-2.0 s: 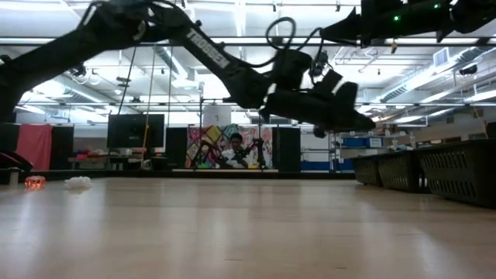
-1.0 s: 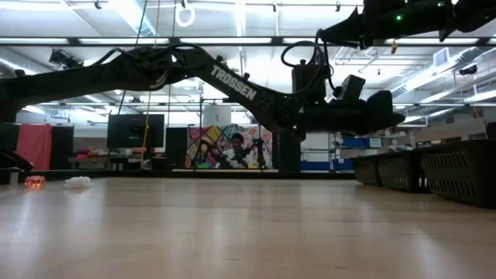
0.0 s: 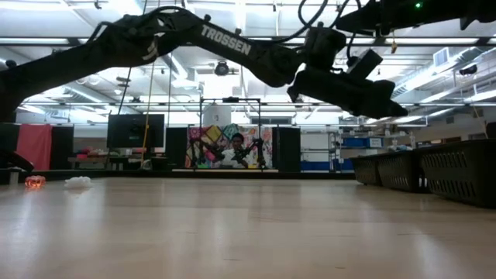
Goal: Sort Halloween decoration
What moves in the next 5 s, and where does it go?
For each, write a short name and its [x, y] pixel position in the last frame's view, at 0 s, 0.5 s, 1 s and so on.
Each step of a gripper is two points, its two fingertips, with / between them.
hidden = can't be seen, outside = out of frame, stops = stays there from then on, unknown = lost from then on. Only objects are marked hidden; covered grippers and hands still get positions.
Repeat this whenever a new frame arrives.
robot's left gripper: [407, 110]/[410, 110] [363, 95]/[364, 95] [268, 97]/[268, 97] [164, 102]/[166, 102] [67, 116]/[62, 120] [44, 157]/[27, 162] [52, 171]/[44, 176] [34, 185]/[22, 190] [27, 187]/[22, 189] [59, 178]/[55, 179] [131, 179]/[130, 180]
robot's right gripper: [335, 22]/[336, 26] outside/[332, 3] [289, 37]/[289, 43] [240, 69]/[239, 76] [194, 97]/[194, 102] [188, 95]/[186, 100] [188, 92]/[184, 98] [188, 91]/[184, 98] [188, 92]/[184, 98] [189, 95]/[185, 101] [224, 79]/[219, 88]

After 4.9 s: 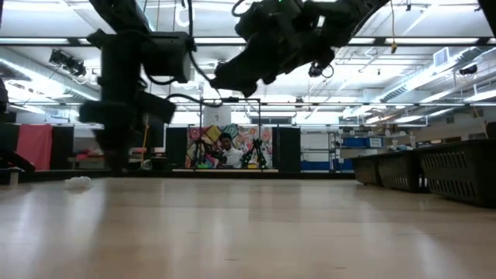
robot's left gripper: [116, 175]/[113, 176] [198, 176]/[197, 178] [284, 158]/[284, 161] [342, 144]/[344, 147] [380, 125]/[384, 127] [370, 109]/[379, 113] [369, 117]/[374, 122] [320, 105]/[324, 108] [218, 118]/[220, 119] [150, 146]/[152, 146] [100, 146]/[106, 148]
robot's right gripper: [214, 76]/[209, 85] [279, 87]/[273, 96] [327, 83]/[323, 91] [363, 75]/[361, 84] [373, 64]/[369, 75] [368, 49]/[362, 62] outside outside [302, 5]/[290, 16] [271, 48]/[261, 57] [259, 76]/[252, 83]

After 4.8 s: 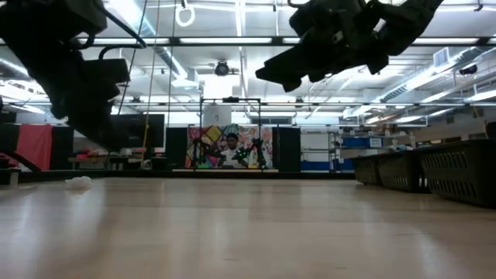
small white decoration: [81, 183] [81, 183] [81, 183] [94, 180] [108, 176] [127, 174] [163, 174] [185, 174] hidden hidden hidden
robot's left gripper: [117, 150]/[121, 151] [77, 162]/[83, 164] [79, 171]/[85, 174] [77, 185]/[82, 186] [80, 185]/[81, 185] [125, 165]/[126, 164] [160, 157]/[161, 157] [186, 167]/[187, 167] [190, 164]/[190, 164] [190, 164]/[190, 164] [163, 168]/[163, 168]
robot's right gripper: [264, 64]/[256, 72] [258, 75]/[250, 82] [257, 71]/[250, 78] [257, 71]/[249, 78] [257, 71]/[249, 78] [269, 85]/[263, 91] [285, 63]/[281, 70] [246, 113]/[243, 117] [201, 153]/[200, 157] [176, 188]/[177, 188] [176, 188]/[177, 189]

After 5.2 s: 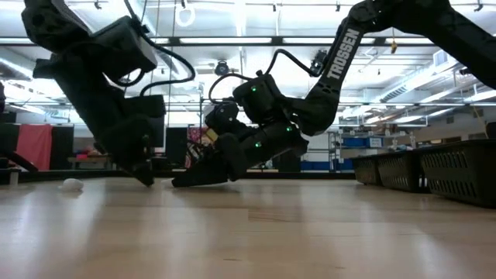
robot's left gripper: [151, 183]/[151, 184] [166, 187]/[166, 187] [156, 178]/[156, 178] [149, 166]/[149, 166] [151, 164]/[151, 164] [152, 163]/[152, 163] [158, 159]/[158, 159] [159, 147]/[159, 147] [113, 152]/[106, 152] [91, 132]/[88, 135] [84, 180]/[84, 182]
robot's right gripper: [175, 189]/[177, 189] [174, 193]/[177, 191] [177, 193]/[179, 192] [184, 186]/[184, 186] [222, 165]/[221, 166] [326, 135]/[323, 136] [420, 144]/[414, 144] [415, 138]/[405, 138] [291, 100]/[286, 102] [232, 75]/[230, 80] [220, 89]/[218, 94]

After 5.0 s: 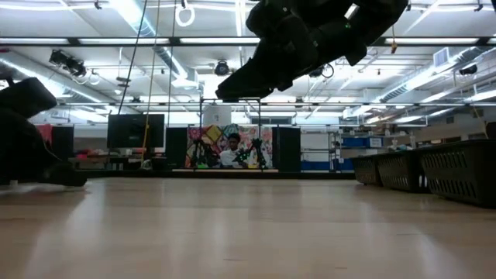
robot's left gripper: [84, 180]/[84, 182] [80, 190]/[77, 193] [82, 188]/[81, 188] [120, 168]/[120, 167] [193, 142]/[193, 140] [296, 128]/[297, 126] [364, 129]/[366, 127] [408, 131]/[411, 129] [410, 126]/[417, 120] [326, 77]/[329, 72] [271, 2]/outside
robot's right gripper: [220, 89]/[218, 94] [220, 90]/[218, 94] [220, 90]/[218, 94] [227, 99]/[227, 102] [285, 101]/[284, 101] [333, 88]/[335, 89] [345, 77]/[347, 78] [353, 63]/[357, 64] [351, 60]/[354, 62] [359, 34]/[366, 35] [346, 18]/[348, 28]

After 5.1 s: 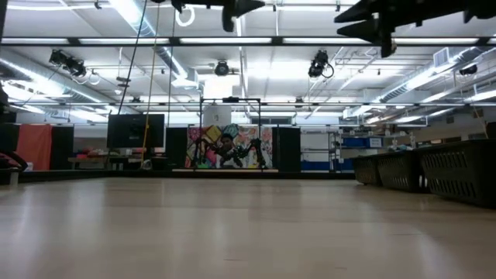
robot's left gripper: outside outside outside [194, 31]/[194, 20] [164, 65]/[164, 55] [143, 65]/[142, 54] [130, 105]/[131, 96] [131, 116]/[131, 115] stops
robot's right gripper: [337, 21]/[340, 31] [332, 14]/[333, 25] [357, 30]/[356, 42] [370, 65]/[370, 78] [372, 83]/[373, 95] [370, 80]/[370, 93] [371, 103]/[373, 111] stops

